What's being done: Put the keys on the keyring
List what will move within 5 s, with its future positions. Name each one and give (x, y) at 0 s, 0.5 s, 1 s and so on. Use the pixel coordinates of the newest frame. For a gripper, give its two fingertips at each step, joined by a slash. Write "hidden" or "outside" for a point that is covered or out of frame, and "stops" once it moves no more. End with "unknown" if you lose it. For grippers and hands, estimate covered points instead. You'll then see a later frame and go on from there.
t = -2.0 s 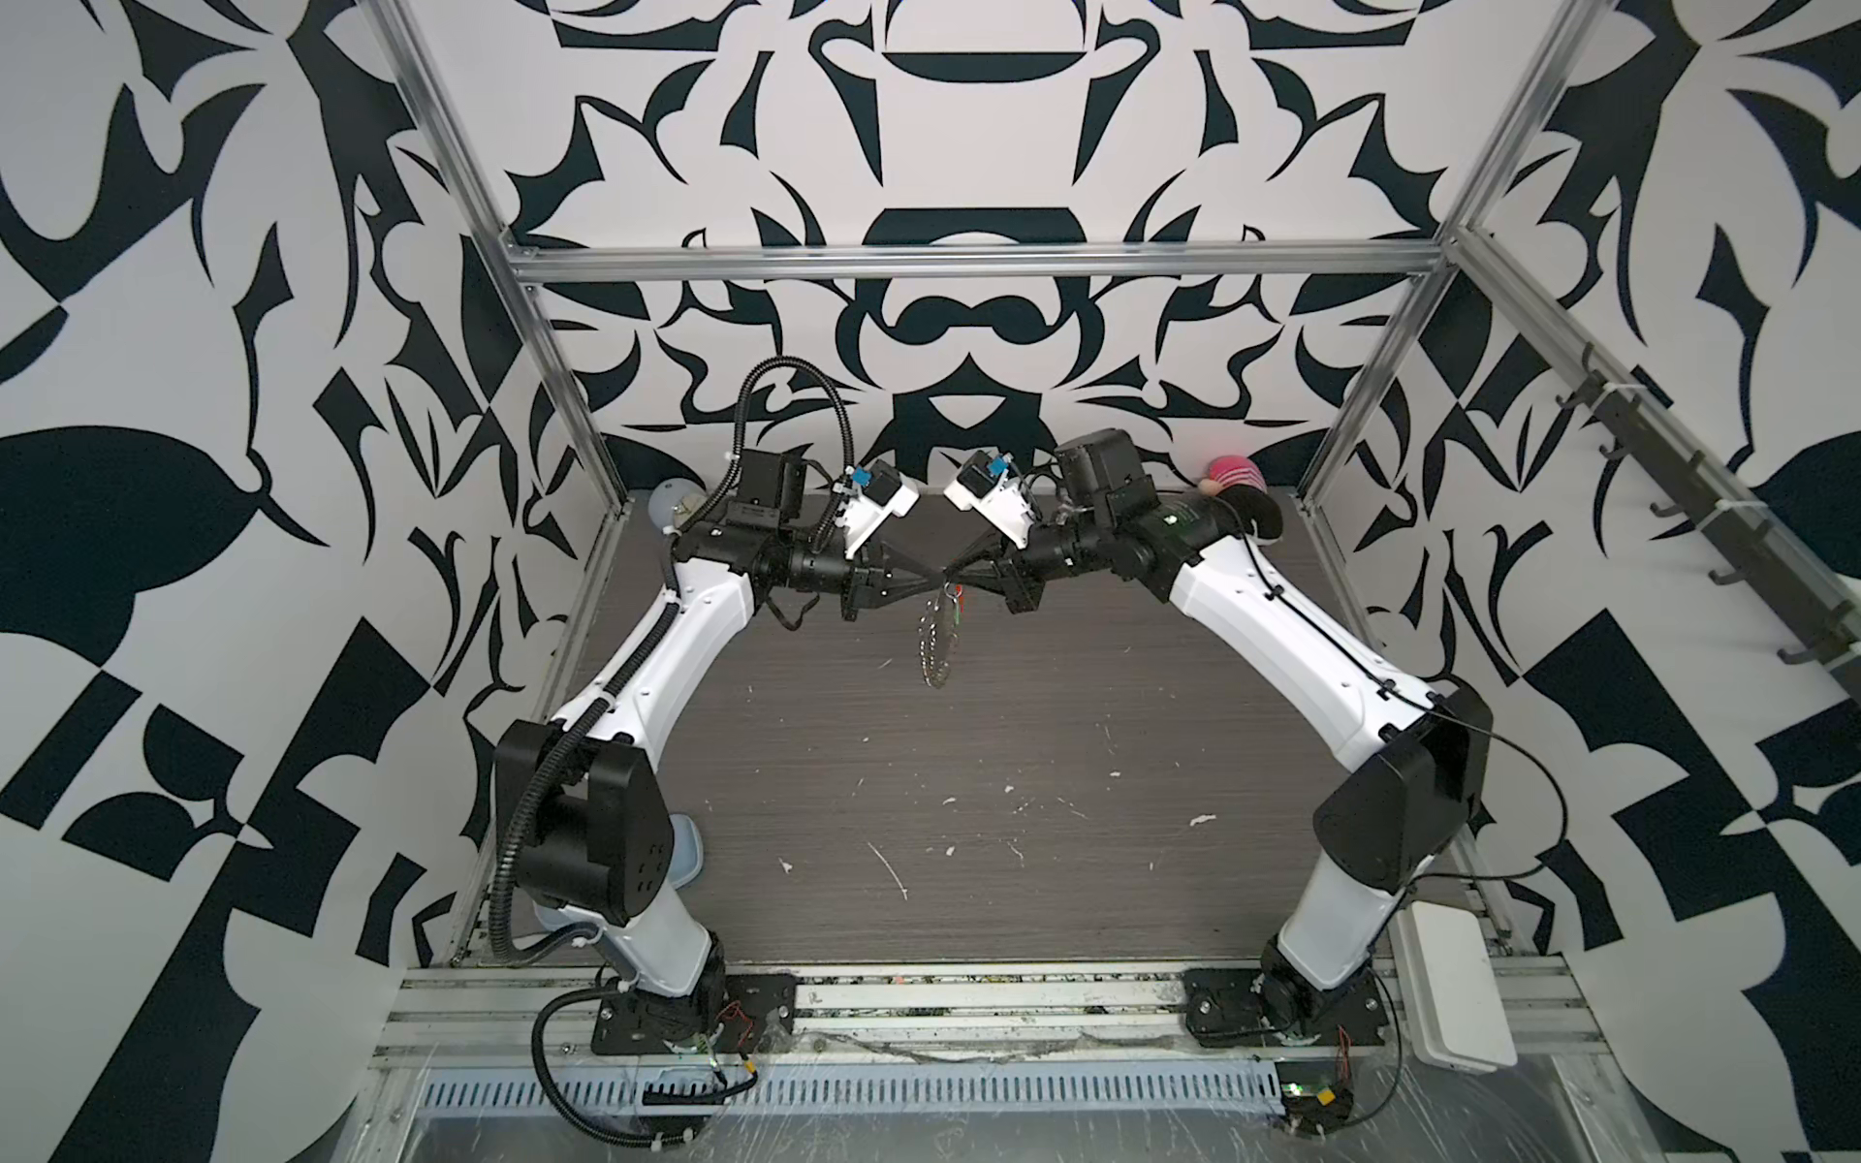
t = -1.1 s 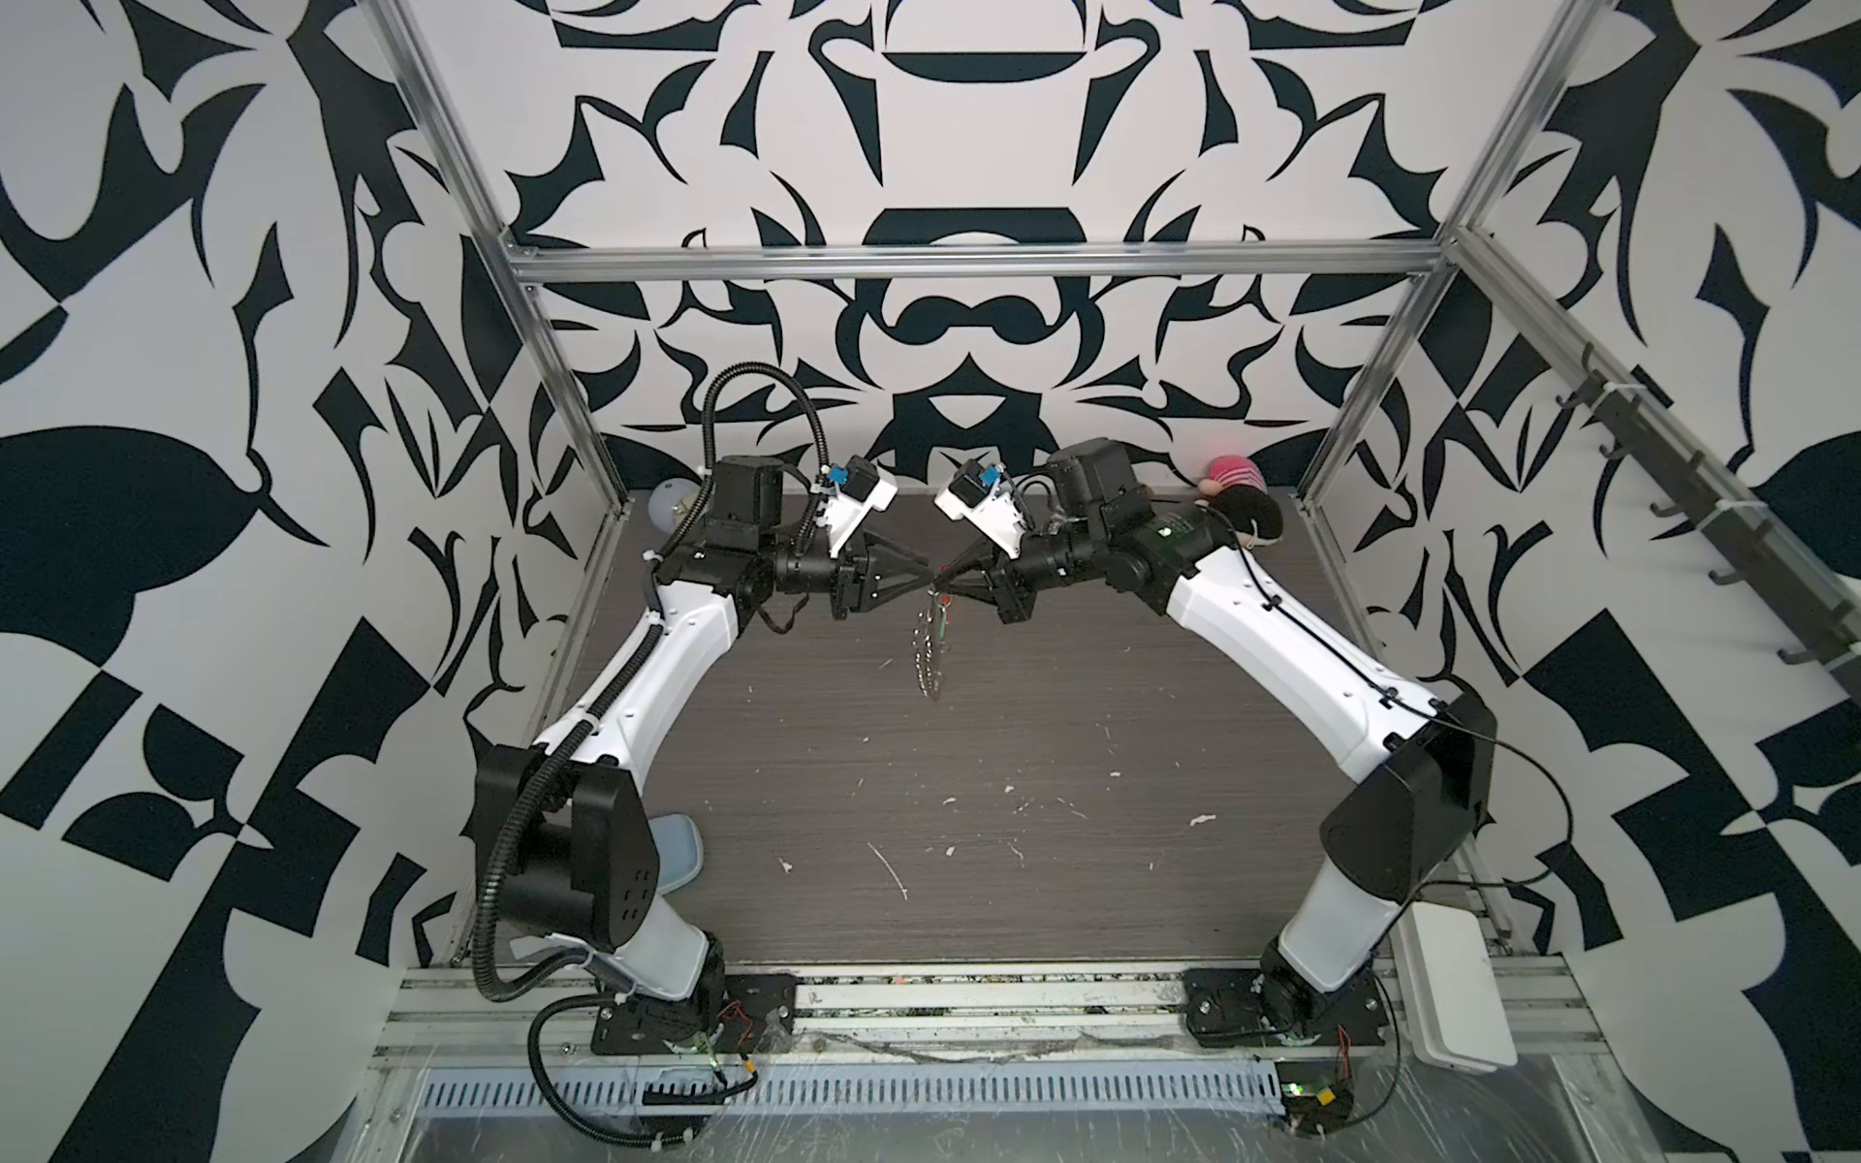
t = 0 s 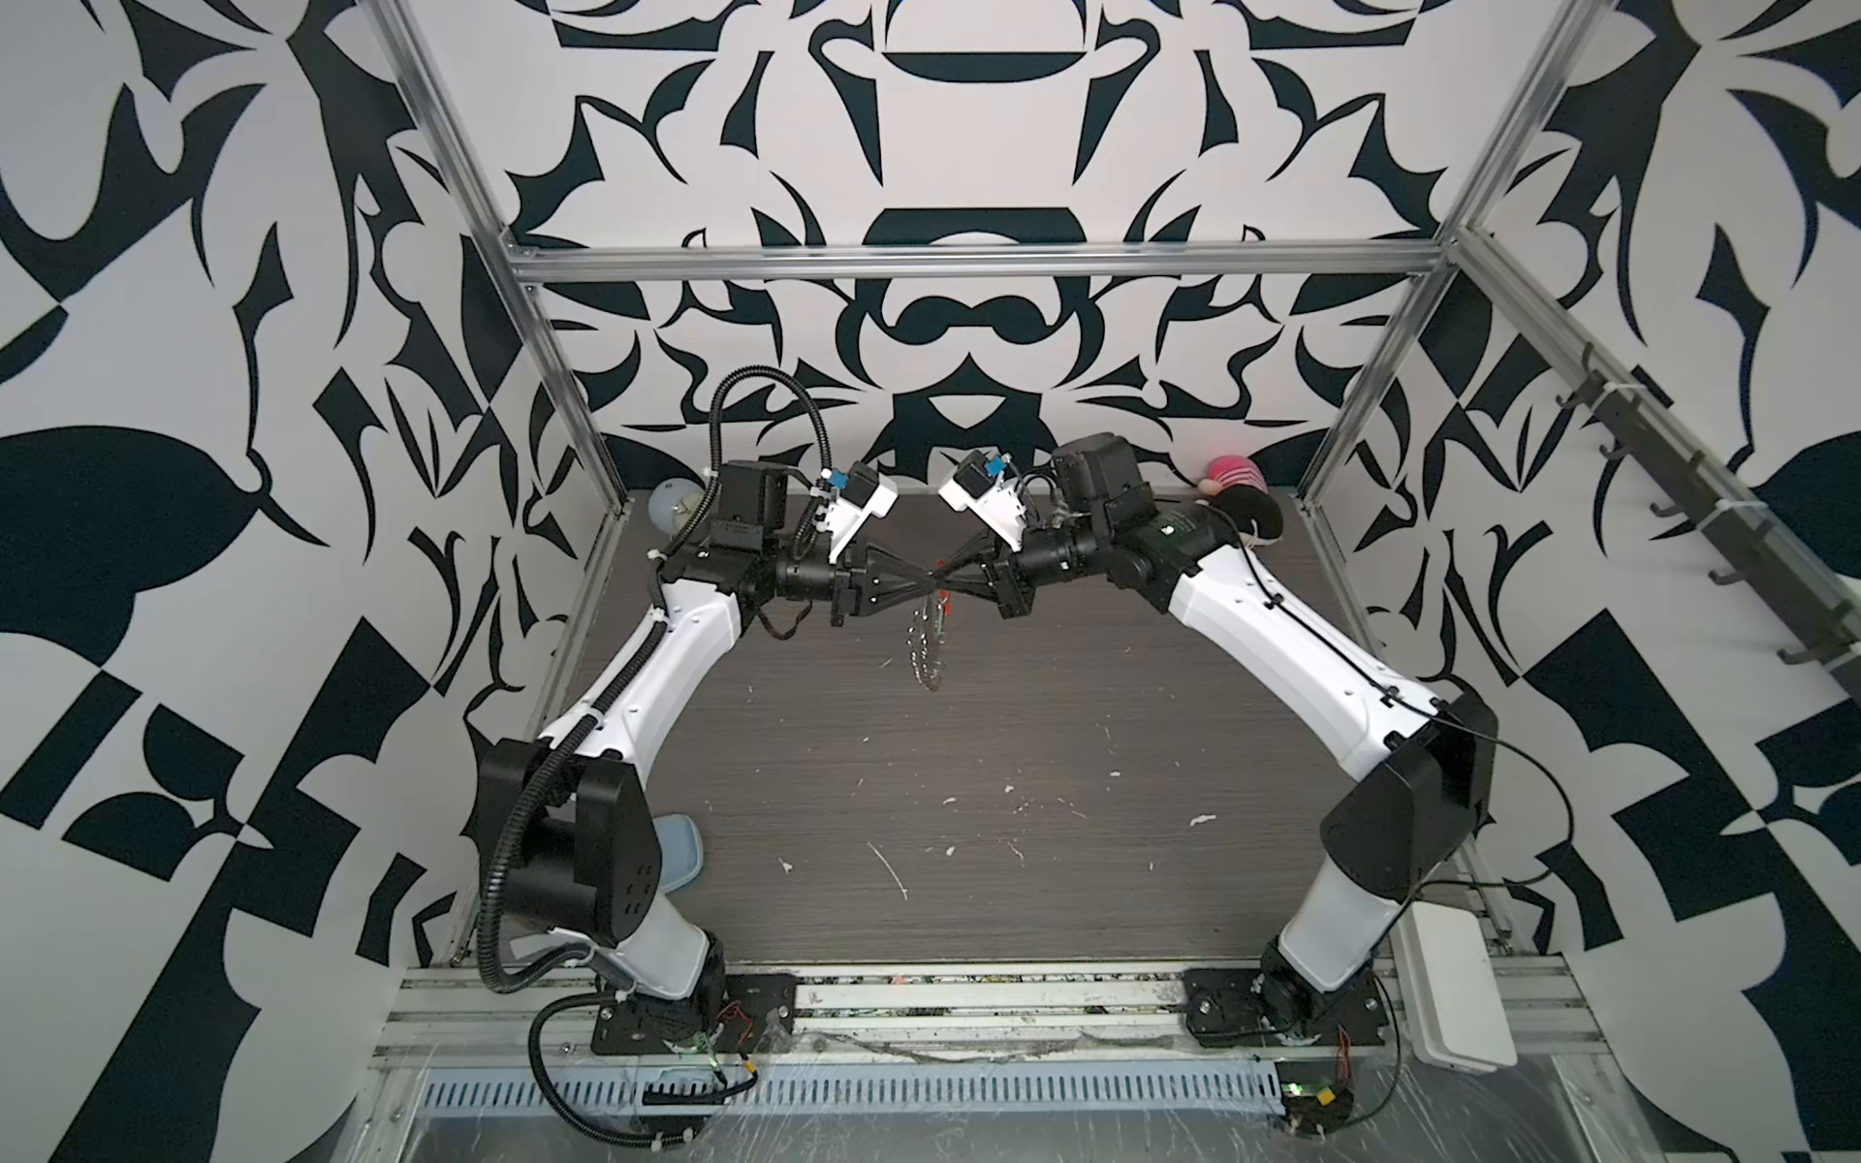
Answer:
large metal keyring with red grip: (928, 637) (930, 645) (929, 642) (934, 627) (943, 582) (978, 554) (944, 484) (939, 461) (946, 466) (974, 458) (953, 462)
key with green tag: (939, 616) (945, 619) (940, 620) (938, 602) (944, 551) (973, 520) (961, 459) (956, 441) (954, 435) (968, 430) (969, 427)
robot's left gripper: (934, 581)/(934, 585) (932, 585)/(933, 590) (926, 591)/(926, 592) (926, 585)/(926, 585) (937, 542)/(937, 542) (963, 499)/(963, 499) (945, 429)/(945, 429) (947, 414)/(947, 414) (948, 413)/(948, 413) stops
robot's right gripper: (930, 581)/(930, 581) (932, 585)/(932, 585) (932, 588)/(932, 588) (926, 580)/(926, 580) (979, 521)/(988, 515) (972, 492)/(976, 496) (943, 477)/(947, 482) (963, 466)/(970, 473) (1005, 390)/(1015, 396) (986, 396)/(995, 401) (979, 399)/(988, 404)

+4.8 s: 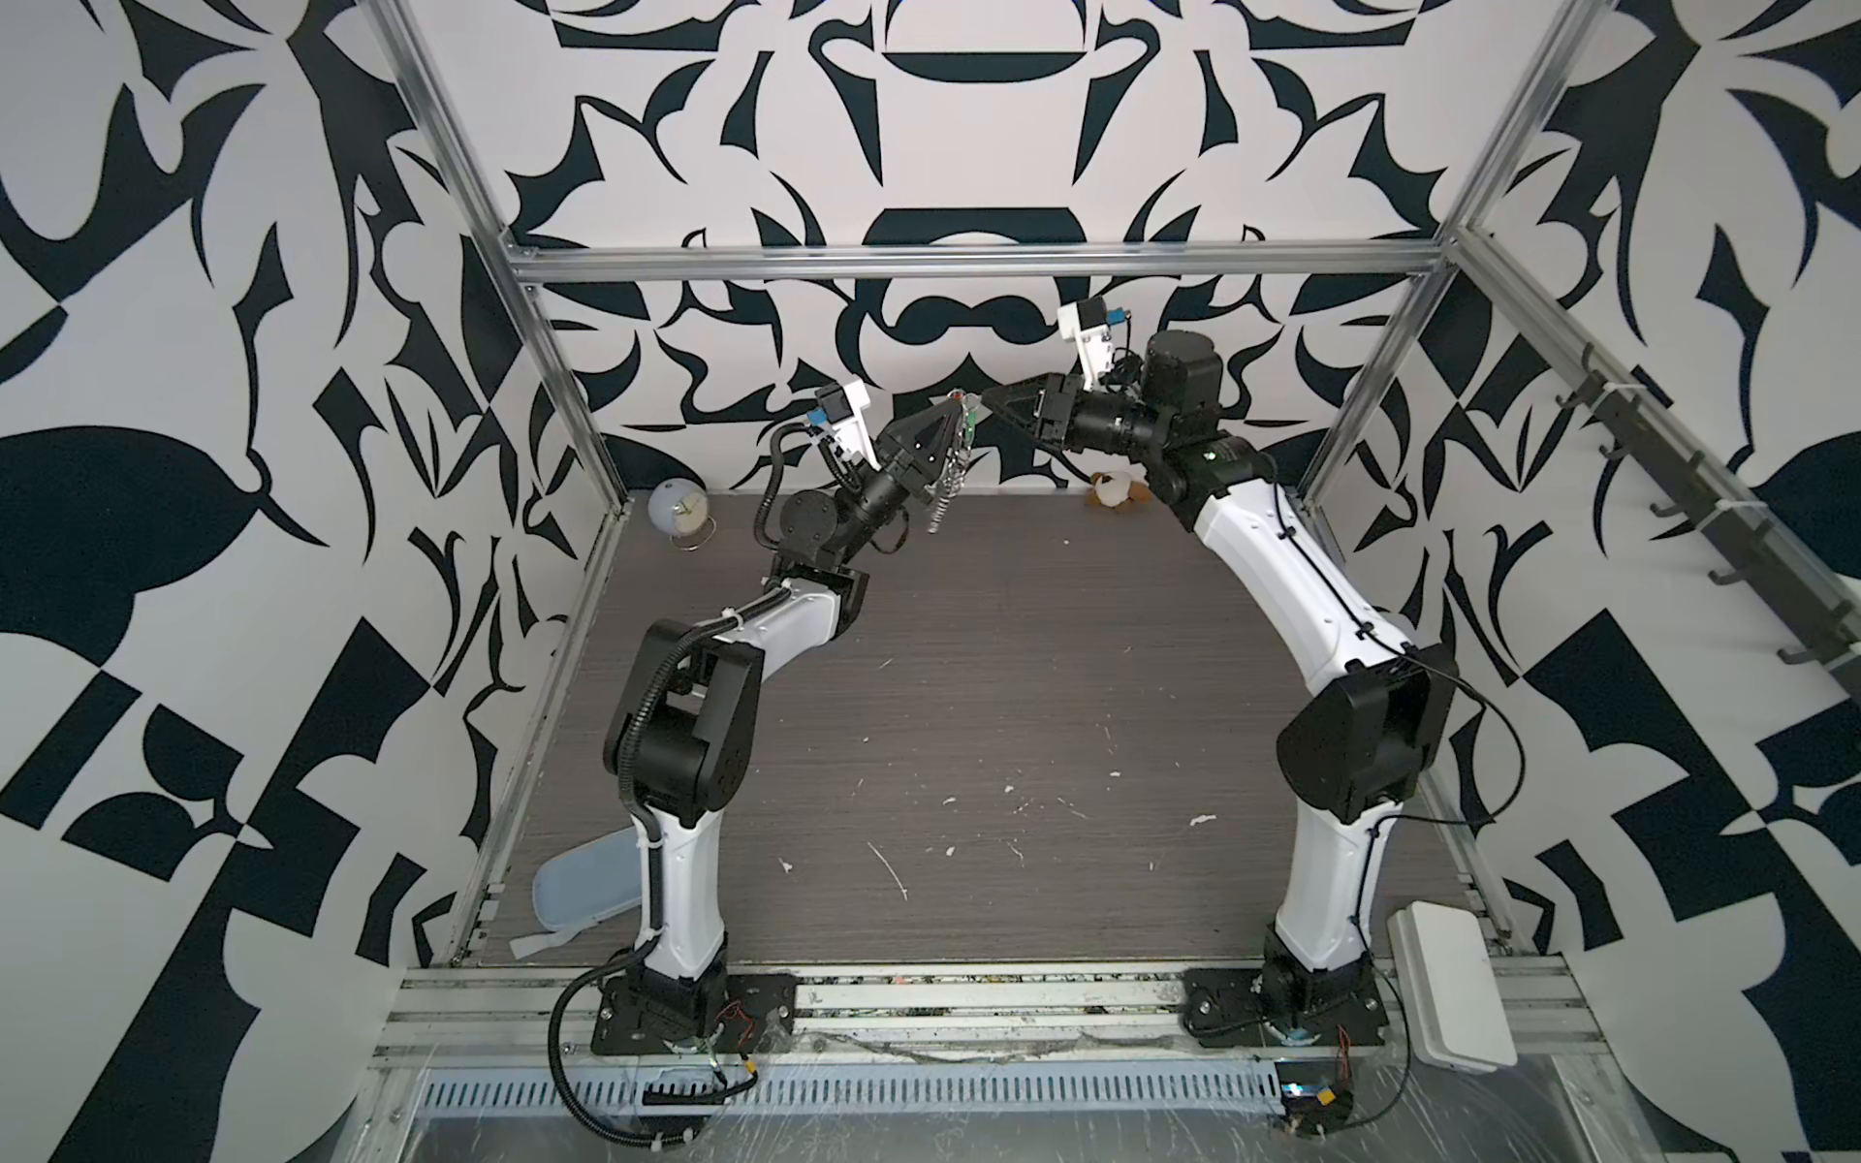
large metal keyring with red grip: (951, 462) (955, 462) (955, 464) (966, 456) (972, 451) (971, 449) (969, 448) (963, 442) (960, 424) (986, 440) (998, 462)
key with green tag: (968, 427) (970, 427) (973, 427) (974, 422) (974, 419) (973, 417) (971, 416) (977, 416) (995, 385) (1000, 407) (994, 430)

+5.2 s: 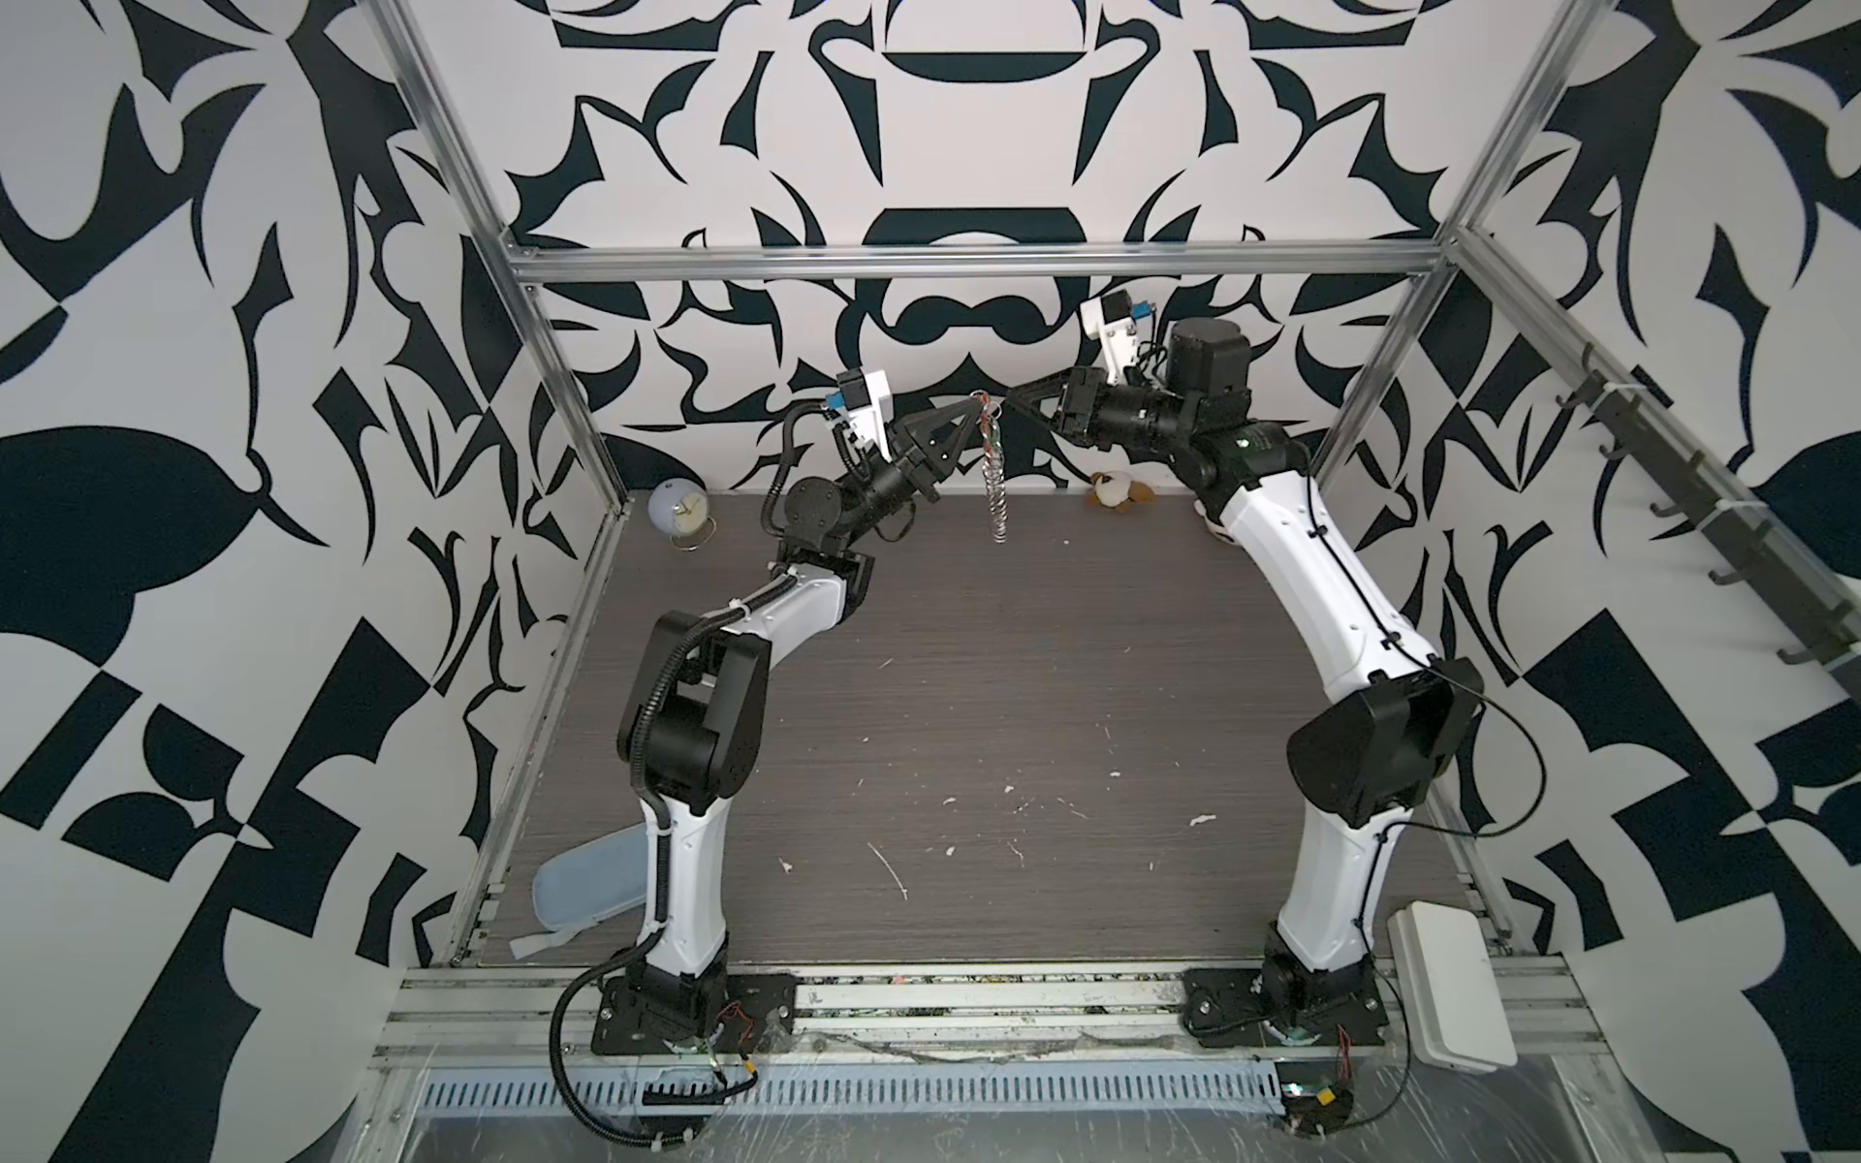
robot's right gripper: (1008, 395)/(1017, 401) (993, 387)/(999, 394) (986, 398)/(988, 400) (985, 397)/(985, 397) (971, 397)/(972, 398) (966, 401)/(966, 407) (1008, 393)/(1016, 399) (988, 382)/(994, 386) (982, 386)/(984, 387) (972, 390)/(975, 392) (967, 387)/(969, 388)

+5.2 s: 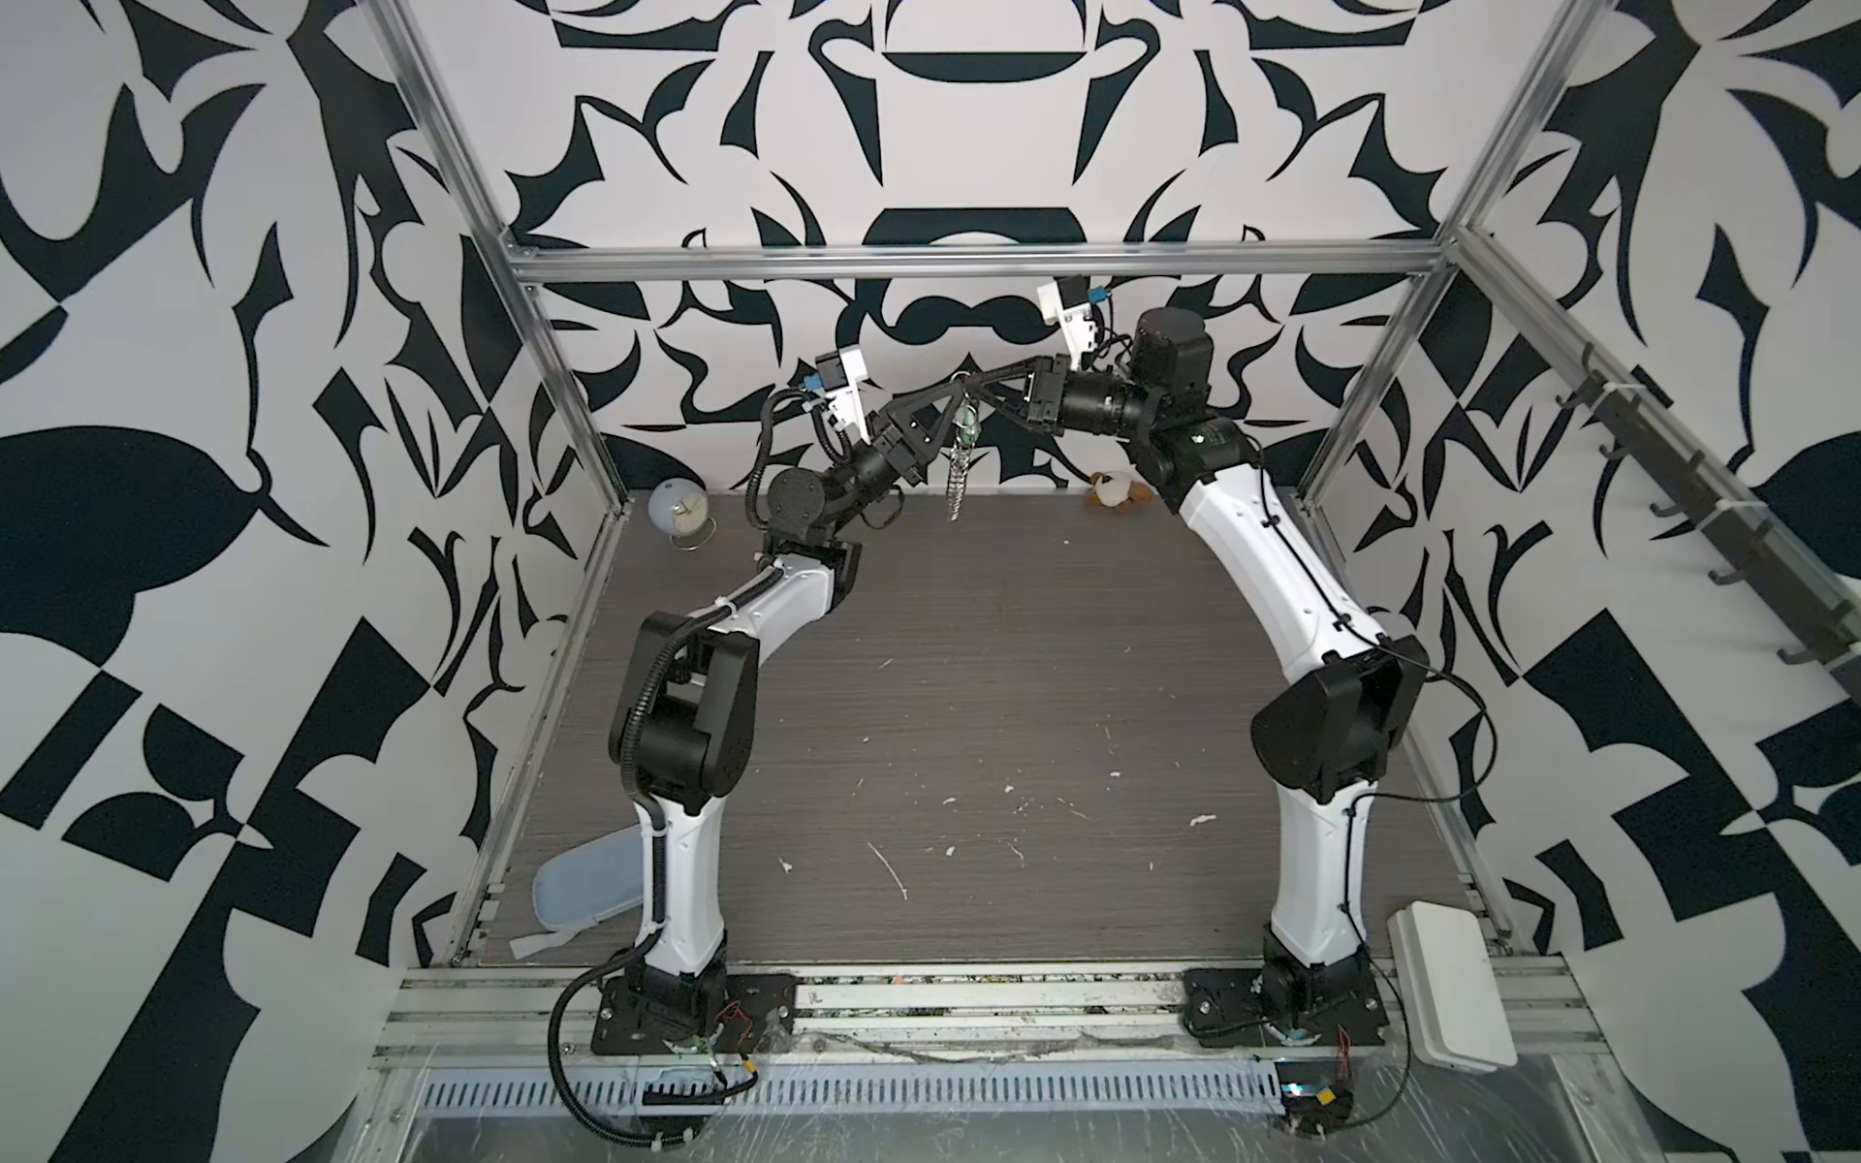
large metal keyring with red grip: (960, 448) (963, 456) (959, 512) (939, 555) (952, 550) (931, 565) (935, 565) (935, 564) (930, 553) (933, 514) (936, 501)
key with green tag: (968, 419) (965, 427) (971, 486) (959, 523) (963, 527) (952, 533) (948, 531) (942, 533) (937, 526) (932, 483) (938, 467)
robot's left gripper: (965, 388)/(965, 388) (956, 398)/(958, 400) (919, 445)/(926, 452) (939, 476)/(943, 484) (921, 488)/(924, 495) (925, 502)/(927, 507) (927, 499)/(930, 507) (931, 504)/(931, 504) (927, 503)/(927, 503) (923, 444)/(923, 444) (926, 435)/(926, 435)
robot's right gripper: (963, 384)/(965, 386) (964, 398)/(964, 398) (968, 459)/(968, 459) (953, 500)/(953, 500) (954, 502)/(954, 502) (941, 511)/(941, 511) (938, 506)/(938, 506) (934, 503)/(934, 503) (945, 484)/(953, 477) (978, 430)/(985, 432) (947, 431)/(950, 432)

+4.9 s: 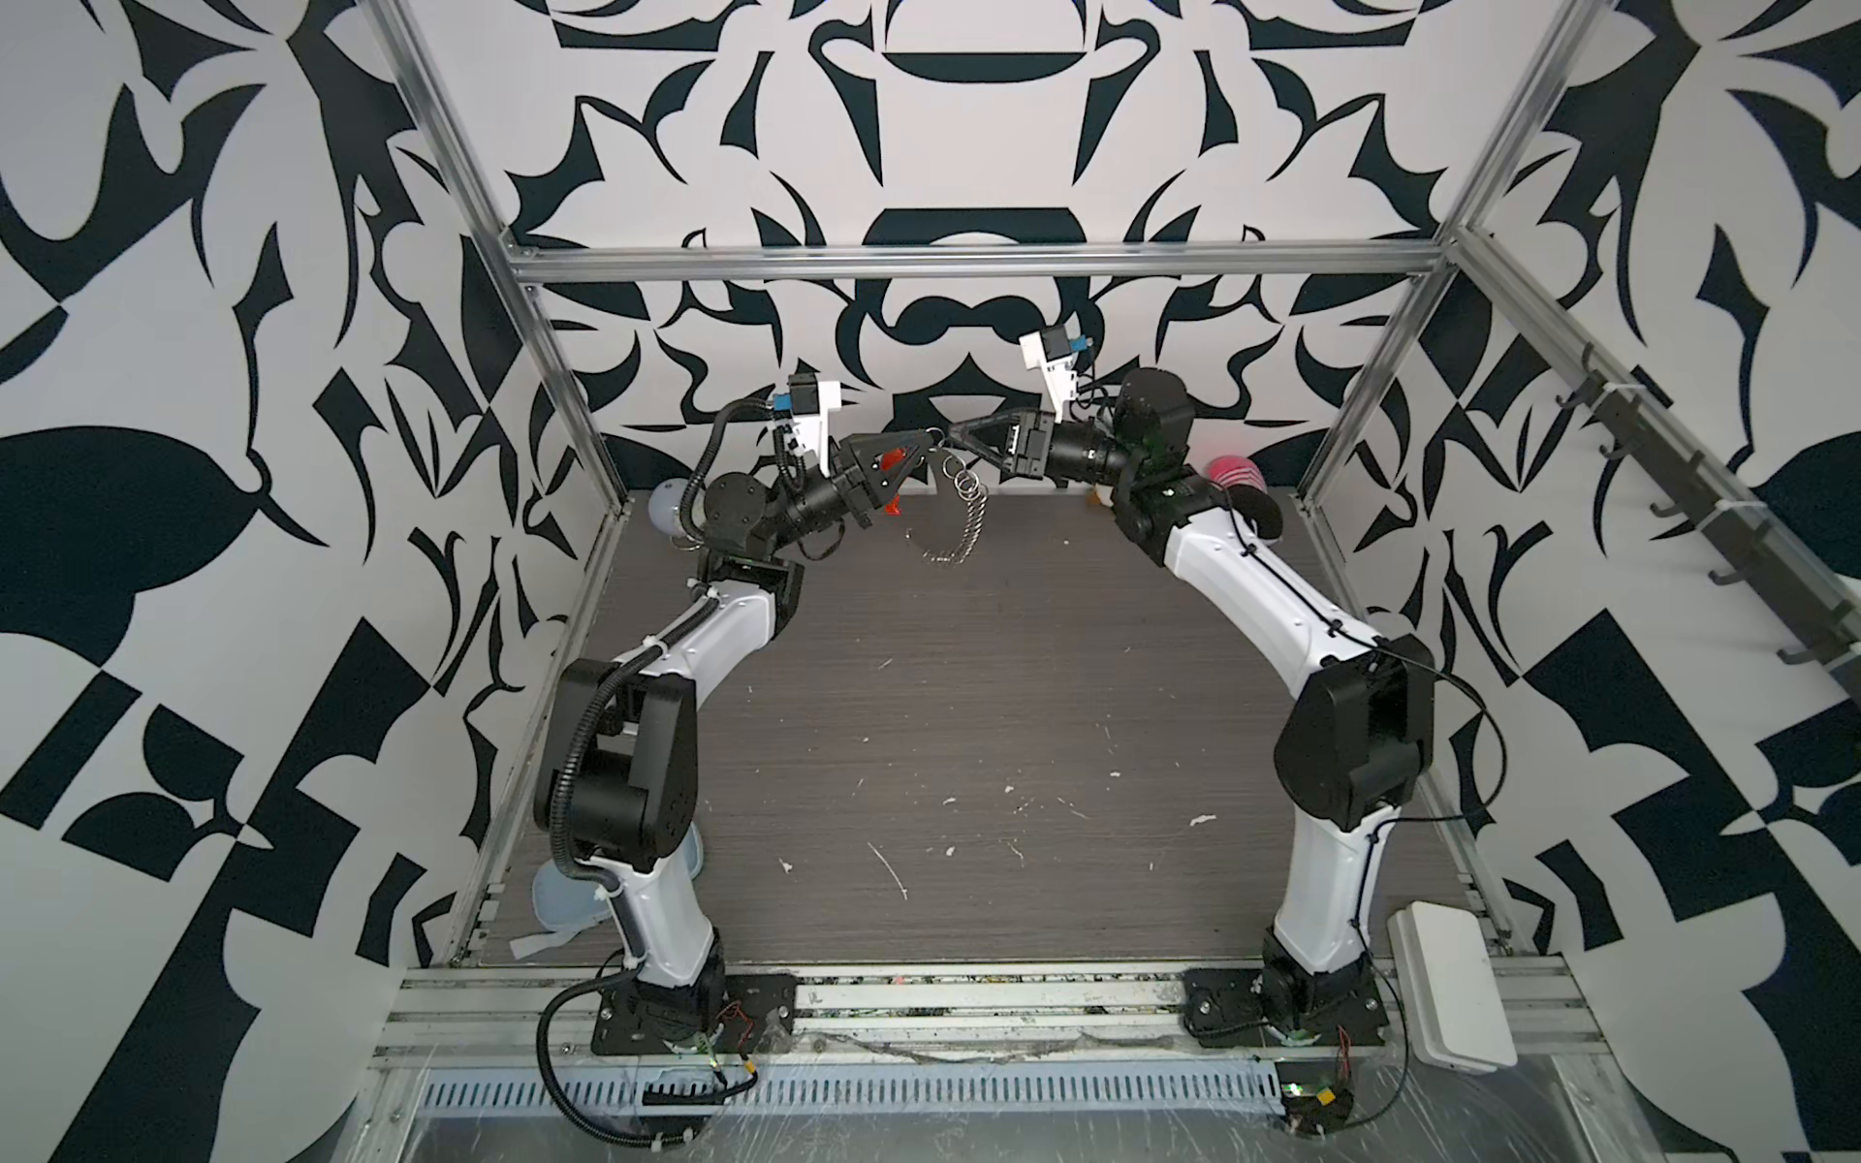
robot's right gripper: (949, 430)/(954, 430) (938, 429)/(938, 429) (926, 442)/(926, 442) (958, 457)/(965, 455) (943, 488)/(964, 473) (941, 478)/(964, 461) (952, 470)/(961, 464) (983, 447)/(983, 447) (977, 453)/(987, 445) (960, 484)/(970, 475) (972, 455)/(991, 442)

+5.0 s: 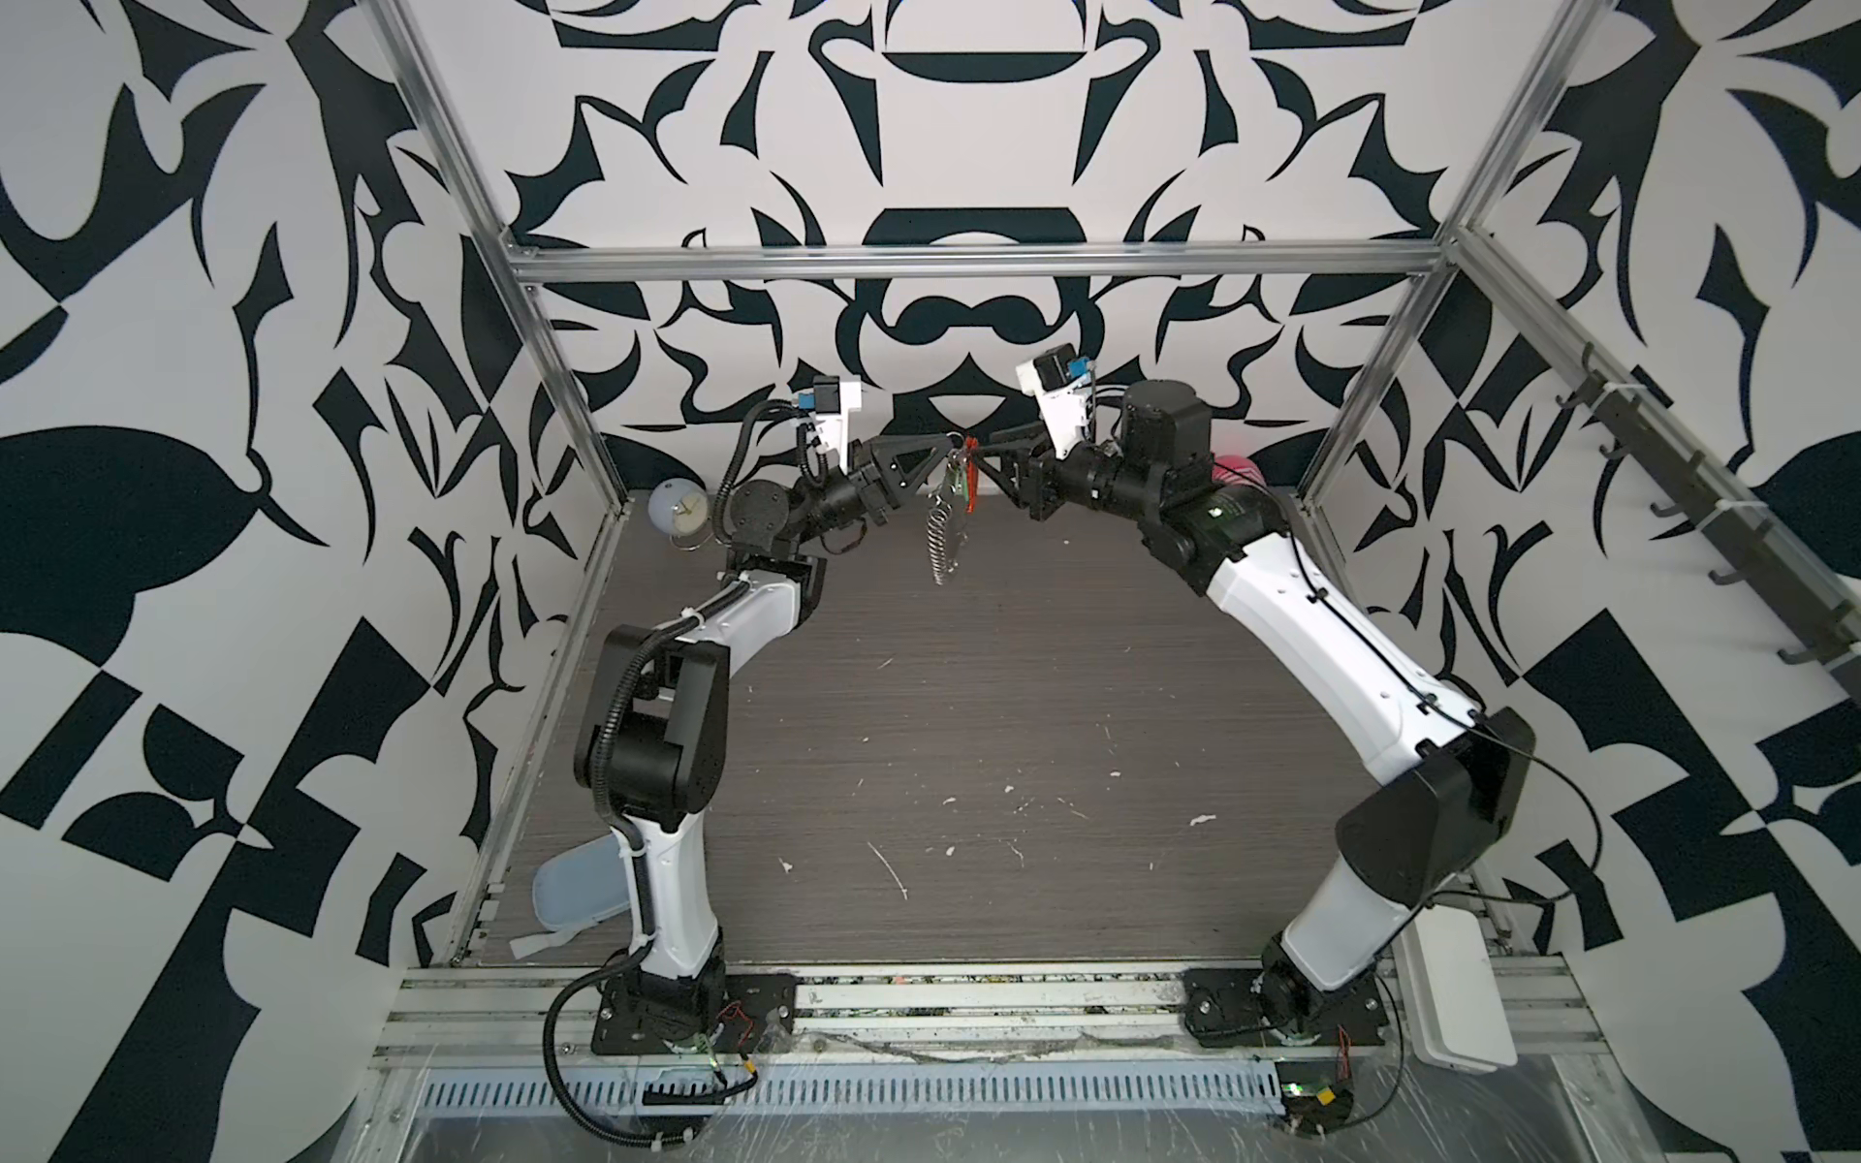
large metal keyring with red grip: (948, 509) (957, 488) (954, 488) (961, 505) (963, 513) (977, 525) (1013, 565) (1036, 613) (1044, 647) stops
key with green tag: (954, 474) (951, 471) (956, 471) (968, 473) (969, 479) (981, 496) (1021, 546) (1020, 598) (991, 635) stops
robot's left gripper: (948, 441)/(948, 441) (950, 439)/(950, 439) (952, 439)/(952, 439) (958, 441)/(958, 441) (959, 443)/(959, 443) (957, 463)/(957, 463) (1006, 522)/(1006, 522) (1004, 596)/(1004, 596) (970, 604)/(995, 616) (865, 561)/(929, 582) (826, 637)/(892, 649)
robot's right gripper: (974, 454)/(991, 441) (953, 480)/(974, 464) (961, 468)/(965, 465) (987, 449)/(987, 449) (979, 478)/(979, 478) (984, 498)/(1003, 485) (1105, 502)/(1127, 500) (1102, 499)/(1123, 498) (1097, 502)/(1117, 501) (1177, 573)/(1212, 576) (1218, 648)/(1260, 653)

